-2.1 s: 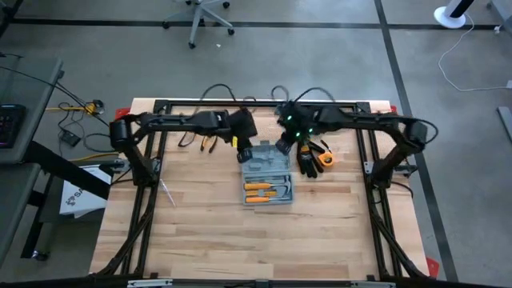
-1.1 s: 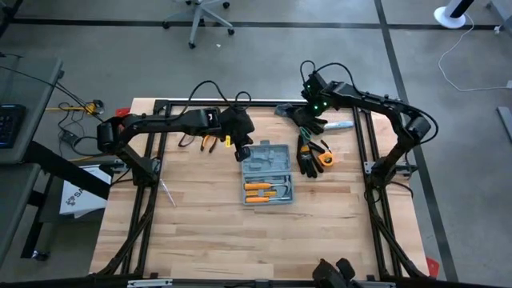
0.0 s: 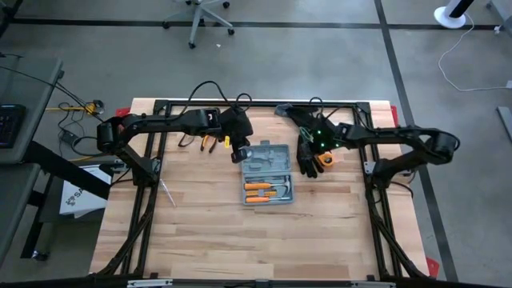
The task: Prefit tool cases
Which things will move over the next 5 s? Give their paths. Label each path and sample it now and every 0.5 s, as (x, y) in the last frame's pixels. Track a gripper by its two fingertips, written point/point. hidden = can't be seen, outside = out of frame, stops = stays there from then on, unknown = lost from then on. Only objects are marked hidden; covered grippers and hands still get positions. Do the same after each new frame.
robot's left gripper: (248, 142)/(248, 142) (249, 146)/(249, 146) (249, 146)/(249, 146) (243, 152)/(243, 152) (244, 151)/(244, 151) (246, 150)/(246, 150) (248, 150)/(248, 150) (245, 146)/(245, 146) (235, 139)/(235, 139) stops

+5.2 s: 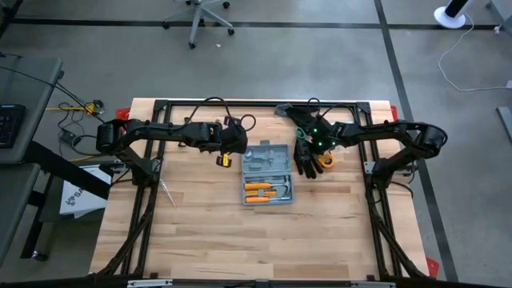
black work glove: (306, 154) (306, 154) (303, 156) (303, 156) (301, 156) (297, 156) stops
hex key set in orange holder: hidden hidden (301, 152) (301, 152) (299, 152) (292, 153) (290, 153) (290, 153) (290, 152) (290, 148) (282, 144)
robot's left gripper: (237, 140)/(237, 140) (237, 140)/(237, 140) (250, 141)/(250, 141) (254, 139)/(254, 139) (254, 139)/(254, 139) (254, 139)/(254, 139) (254, 139)/(254, 139) (254, 139)/(254, 139) (253, 139)/(253, 139) (240, 137)/(240, 137) (232, 158)/(232, 158)
robot's right gripper: (301, 154)/(306, 154) (300, 154)/(305, 153) (304, 148)/(308, 147) (299, 152)/(303, 151) (297, 152)/(302, 151) (291, 152)/(295, 152) (288, 152)/(292, 152) (286, 151)/(290, 150) (288, 152)/(289, 152) (291, 148)/(291, 147) (289, 140)/(289, 140)

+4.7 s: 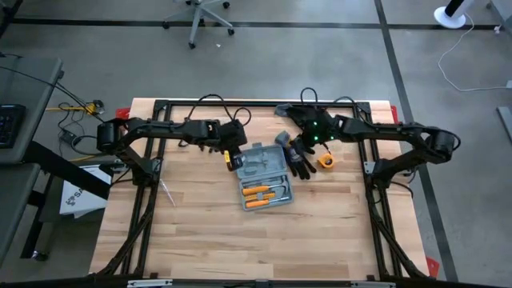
hex key set in orange holder: (289, 146) (277, 142) (261, 150) (258, 153) (257, 153) (257, 154) (257, 154) (256, 154) (255, 155) (254, 155) hidden
robot's left gripper: (240, 150)/(240, 150) (230, 160)/(230, 160) (235, 176)/(235, 176) (236, 175)/(236, 175) (236, 175)/(236, 175) (236, 175)/(236, 175) (236, 174)/(236, 174) (235, 172)/(235, 172) (234, 168)/(234, 168) (236, 167)/(236, 167) (224, 145)/(224, 145)
robot's right gripper: (291, 143)/(291, 143) (280, 145)/(280, 145) (261, 153)/(261, 152) (257, 156)/(257, 155) (257, 155)/(257, 155) (258, 156)/(258, 154) (261, 155)/(262, 153) (262, 149)/(262, 147) (250, 155)/(250, 155) (234, 152)/(234, 152) (234, 158)/(234, 158)

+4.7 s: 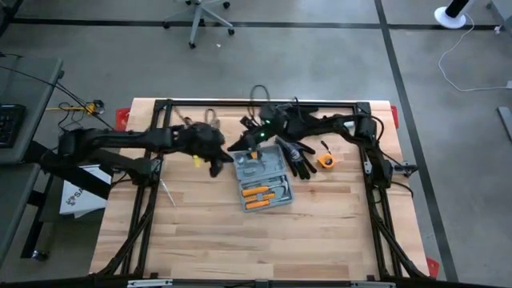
robot's left gripper: (233, 160)/(233, 160) (222, 142)/(222, 142) (222, 140)/(222, 140) (221, 141)/(221, 141) (221, 141)/(221, 141) (221, 142)/(221, 142) (220, 141)/(220, 141) (220, 141)/(220, 141) (219, 140)/(219, 140) (220, 140)/(220, 140) (237, 157)/(237, 157)
robot's right gripper: (228, 150)/(228, 150) (233, 161)/(233, 161) (233, 155)/(233, 155) (234, 156)/(234, 156) (232, 156)/(232, 156) (232, 164)/(232, 164) (234, 157)/(234, 157) (235, 160)/(235, 160) (236, 166)/(236, 166) (247, 158)/(247, 158) (258, 149)/(258, 149)

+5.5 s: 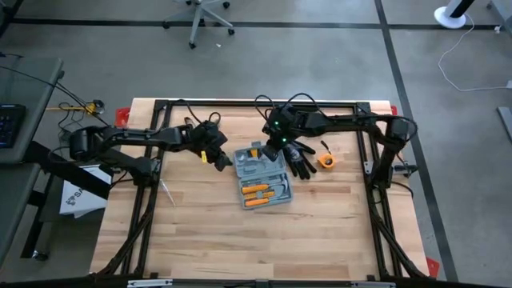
orange-handled pliers: (211, 137) (211, 137) (211, 137) (211, 137) (211, 139) (214, 142) (236, 157) (258, 165) stops
robot's left gripper: (232, 164)/(232, 164) (221, 149)/(221, 149) (211, 138)/(213, 139) (210, 140)/(217, 143) (210, 144)/(213, 145) (212, 146)/(214, 147) (240, 166)/(241, 166) (253, 170)/(254, 171) (254, 172)/(255, 175) (252, 168)/(256, 174) (250, 158)/(253, 163)
robot's right gripper: (263, 151)/(263, 151) (277, 158)/(277, 158) (286, 147)/(286, 147) (294, 147)/(294, 147) (298, 148)/(298, 148) (308, 139)/(308, 139) (312, 139)/(312, 139) (311, 152)/(311, 152) (316, 151)/(316, 151) (313, 151)/(313, 151) (305, 154)/(305, 154)

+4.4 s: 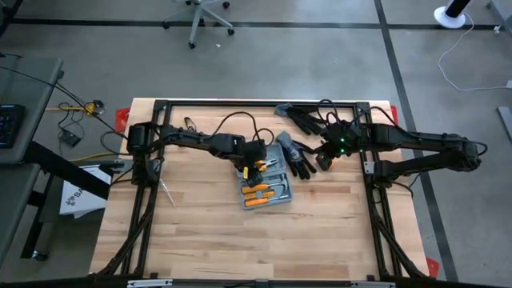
robot's left gripper: (253, 168)/(256, 175) (251, 163)/(254, 168) (255, 165)/(257, 170) (252, 167)/(253, 168) (255, 164)/(256, 166) (247, 150)/(248, 151) (242, 156)/(243, 157) (229, 143)/(230, 144) (230, 144)/(231, 146) (235, 149)/(236, 151) (243, 154)/(243, 156)
robot's right gripper: (315, 151)/(315, 151) (307, 153)/(307, 153) (284, 165)/(284, 165) (276, 169)/(276, 169) (271, 168)/(271, 168) (259, 171)/(259, 171) (244, 170)/(244, 170) (238, 171)/(238, 171) (241, 171)/(241, 171) (270, 166)/(270, 166) (305, 160)/(305, 160)

